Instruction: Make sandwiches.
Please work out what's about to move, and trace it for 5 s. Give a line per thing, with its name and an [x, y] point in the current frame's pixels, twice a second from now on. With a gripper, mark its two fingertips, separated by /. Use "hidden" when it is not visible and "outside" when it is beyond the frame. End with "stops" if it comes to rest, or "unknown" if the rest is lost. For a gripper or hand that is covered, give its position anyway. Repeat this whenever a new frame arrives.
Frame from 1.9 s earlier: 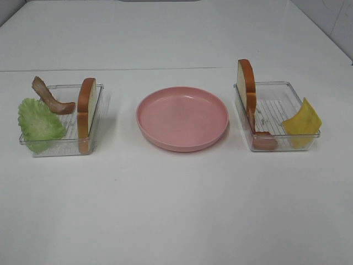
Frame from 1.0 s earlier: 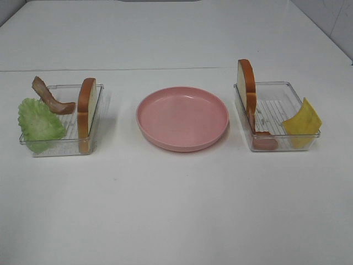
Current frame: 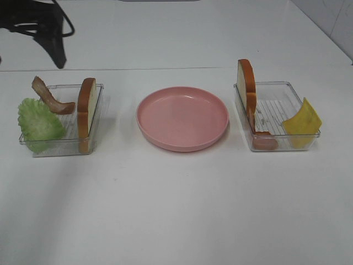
bread slice: [87, 115] [87, 115] [87, 115] [84, 115] [81, 113] [98, 65] [171, 63] [194, 90] [196, 104] [189, 113] [182, 117]
left gripper: [0, 63]/[61, 68] [59, 88]/[114, 89] [67, 107]/[116, 113] [71, 106]/[101, 112] [73, 103]/[89, 108] [87, 53]/[103, 56] [157, 58]/[171, 54] [183, 87]/[194, 82] [183, 99]/[196, 95] [164, 108]/[192, 102] [119, 94]/[160, 95]

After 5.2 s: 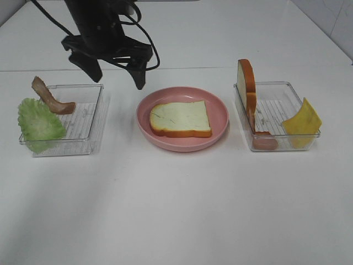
green lettuce leaf: [40, 124] [40, 124] [40, 124] [40, 124] [40, 124] [41, 125] [37, 121] [31, 115] [73, 83] [150, 77] [194, 95]
left gripper: [98, 82]/[140, 89] [28, 76]/[70, 83] [0, 93]/[35, 99] [4, 115]/[42, 120] [14, 122]/[39, 126] [20, 122]/[36, 124] [20, 117]/[33, 120] [20, 109]/[27, 113] [64, 78]/[70, 81] [142, 75]/[149, 77] [188, 95]/[194, 95]

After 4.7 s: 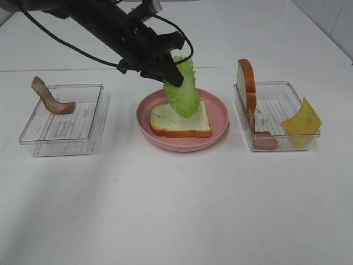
green lettuce leaf: [182, 87] [202, 101] [196, 107] [192, 110] [189, 113] [185, 116] stops
left gripper: [175, 85]/[181, 86] [196, 101]/[202, 102] [186, 104]/[193, 105] [147, 93]/[167, 98] [107, 83]/[142, 91] [67, 72]/[116, 84] [12, 70]/[52, 76] [16, 81]/[60, 82] [21, 89]/[66, 89] [27, 92]/[60, 92] [32, 93]/[51, 94]

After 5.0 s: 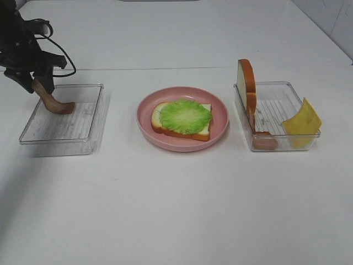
brown bacon strip: [51, 99] [52, 96] [53, 82] [54, 23] [120, 43] [187, 62] [213, 86] [209, 106] [195, 110] [188, 111] [186, 113]
left gripper: [32, 93]/[51, 94] [37, 86]/[48, 87] [42, 69]/[46, 70] [45, 9]/[50, 10] [112, 30]/[117, 31] [179, 50]/[183, 51] [207, 76]/[211, 77] [201, 97]/[206, 97] [183, 99]/[188, 100] [173, 98]/[178, 99] [152, 88]/[180, 98]

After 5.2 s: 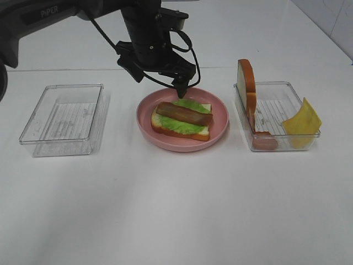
left gripper: [138, 82]/[181, 98] [79, 45]/[126, 55] [0, 9]/[23, 18] outside outside outside outside outside outside outside outside

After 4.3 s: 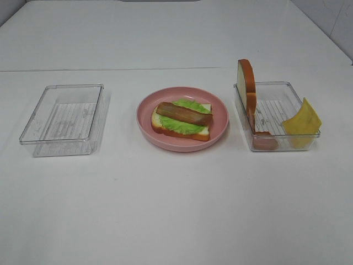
pinkish bacon strip: [259, 134] [259, 134] [259, 134] [259, 134] [259, 134] [259, 134] [257, 128] [247, 99] [206, 75] [144, 74] [134, 91]
right gripper: outside outside outside [228, 114]/[274, 116] [234, 118]/[268, 118] [240, 122]/[261, 121] [245, 118]/[255, 117] [247, 84]/[253, 85] [212, 58]/[216, 60] [145, 59]/[148, 61] [131, 77]/[135, 79]

